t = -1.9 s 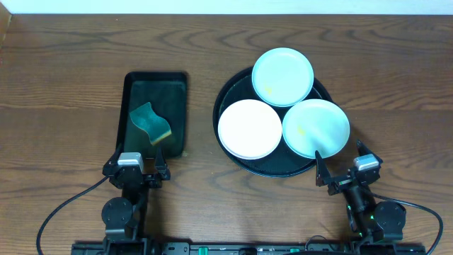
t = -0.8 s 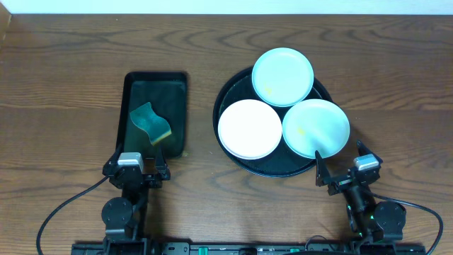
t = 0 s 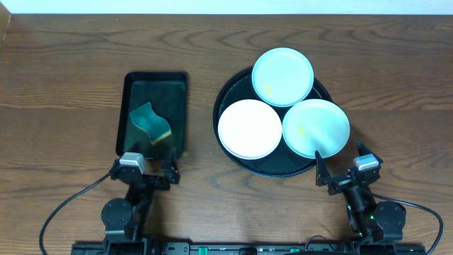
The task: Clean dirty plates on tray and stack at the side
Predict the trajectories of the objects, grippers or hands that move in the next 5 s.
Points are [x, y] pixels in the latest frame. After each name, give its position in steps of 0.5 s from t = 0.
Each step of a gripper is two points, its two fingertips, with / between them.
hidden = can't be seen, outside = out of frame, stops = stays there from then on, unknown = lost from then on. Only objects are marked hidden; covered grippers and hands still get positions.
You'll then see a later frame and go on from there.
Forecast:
robot's left gripper: [146, 139]/[179, 146] [161, 139]/[187, 166] [144, 103]/[177, 109] [129, 70]/[165, 62] [121, 93]/[150, 75] [137, 109]/[162, 91] [134, 121]/[159, 105] [140, 124]/[164, 109] [148, 127]/[167, 115] [146, 124]/[161, 116] [146, 122]/[156, 117]

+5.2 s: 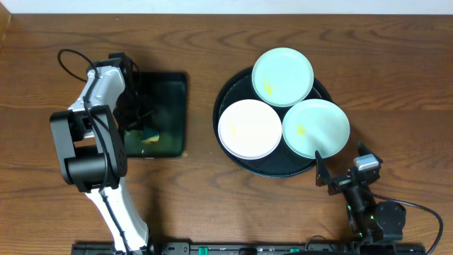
green and yellow sponge: [146, 120] [142, 104] [138, 89] [137, 80] [145, 103] [157, 114] [208, 105] [251, 127] [250, 122] stops
robot's left gripper: [150, 121]/[151, 120] [138, 88]/[141, 87] [148, 105]/[150, 104] [150, 80]/[153, 79] [138, 74]/[141, 73] [152, 85]/[155, 84] [231, 106]/[234, 106] [257, 126]/[260, 126] [251, 123]/[268, 120] [241, 102]/[265, 97] [156, 109]/[180, 92]

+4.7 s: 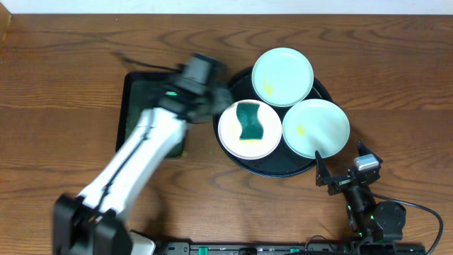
robot's left gripper: [211, 99]/[234, 90] [143, 114]/[165, 95] [142, 117]/[164, 98] [142, 117]/[164, 98] [142, 117]/[164, 98] [142, 117]/[164, 98] [142, 117]/[164, 98] [151, 114]/[174, 98] [199, 117]/[220, 111] [237, 121]/[254, 119] [247, 118]/[262, 115]
robot's right gripper: [317, 152]/[354, 141] [310, 169]/[344, 140] [340, 138]/[386, 117] [310, 84]/[331, 77] [268, 92]/[295, 89] [272, 109]/[282, 107] [271, 118]/[282, 114] [274, 120]/[277, 119] stops

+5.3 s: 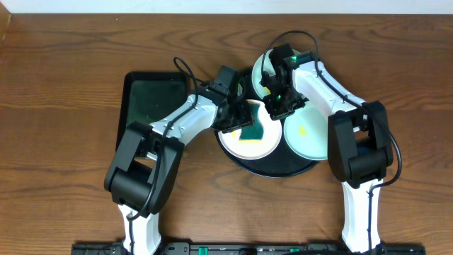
green and yellow sponge: [250, 121] [250, 121] [250, 121] [250, 121] [250, 121] [250, 121] [250, 121] [250, 120] [246, 119] [240, 120] [233, 107]
mint plate with yellow spot: [317, 130] [317, 130] [317, 130] [317, 130] [317, 130] [317, 130] [317, 130] [317, 131] [314, 133] [310, 137] [311, 136]
robot's left gripper: [247, 121]/[261, 118] [248, 121]/[260, 118] [244, 121]/[260, 118] [245, 116]/[261, 114] [247, 117]/[263, 116] [247, 118]/[263, 117] [249, 119]/[265, 118] [258, 120]/[260, 120] [244, 121]/[246, 121] [222, 117]/[224, 117] [231, 98]/[233, 98]

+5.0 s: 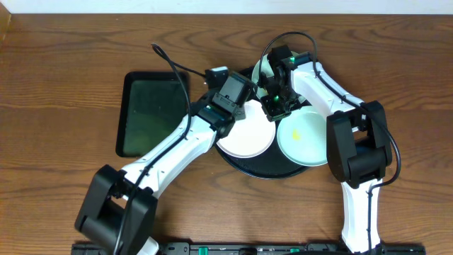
green and yellow sponge: [232, 106] [240, 116] [230, 115] [229, 114] [238, 121] [232, 126] [208, 124] [142, 119] [137, 123] [132, 127] [133, 127]
pale pink plate: [244, 128] [243, 128] [241, 126] [243, 128] [245, 131] [244, 131] [243, 127] [248, 116] [252, 94] [256, 72] [268, 82]
robot's left gripper: [234, 99]/[236, 99] [250, 118]/[252, 118] [221, 112]/[223, 111] [223, 101]/[224, 101] [245, 125]/[246, 125] [220, 125]/[222, 125] [199, 107]/[200, 106] [133, 109]/[135, 107] [122, 117]/[124, 115] [125, 118]/[127, 117] [126, 118]/[128, 117]
robot's right gripper: [272, 121]/[272, 121] [272, 121]/[272, 121] [272, 122]/[272, 122] [273, 122]/[273, 122] [273, 122]/[273, 122] [271, 122]/[271, 122] [272, 122]/[272, 122] [276, 99]/[276, 99] [272, 66]/[272, 66] [263, 57]/[263, 57] [279, 75]/[279, 75]

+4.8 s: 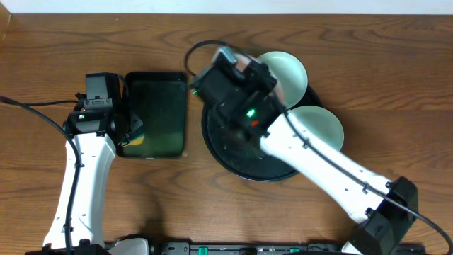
green and yellow sponge: [132, 127] [133, 127] [133, 127] [134, 127] [135, 127] [135, 127] [135, 127] [140, 122] [164, 114] [161, 106] [157, 103]
pale pink plate: [256, 81] [287, 84] [357, 91] [362, 98] [365, 103] stops
mint plate with yellow streak: [277, 81] [277, 81] [277, 81] [277, 81] [277, 81] [277, 81] [275, 82] [257, 91] [240, 106] [243, 111] [247, 113]
robot's left gripper: [126, 118]/[127, 117] [127, 118]/[129, 117] [127, 118]/[129, 117] [129, 117]/[131, 116] [130, 117]/[132, 116] [131, 117]/[133, 116] [131, 117]/[133, 116] [138, 113]/[140, 112] [173, 108]/[175, 107] [163, 97]/[165, 96] [154, 96]/[157, 95]
robot's right gripper: [266, 69]/[266, 69] [328, 74]/[328, 74] [392, 100]/[392, 100] [386, 106]/[403, 119] [364, 57]/[390, 69] [289, 71]/[311, 67] [301, 71]/[302, 71] [284, 82]/[284, 82] [266, 93]/[266, 93] [272, 106]/[272, 106] [275, 105]/[275, 105]

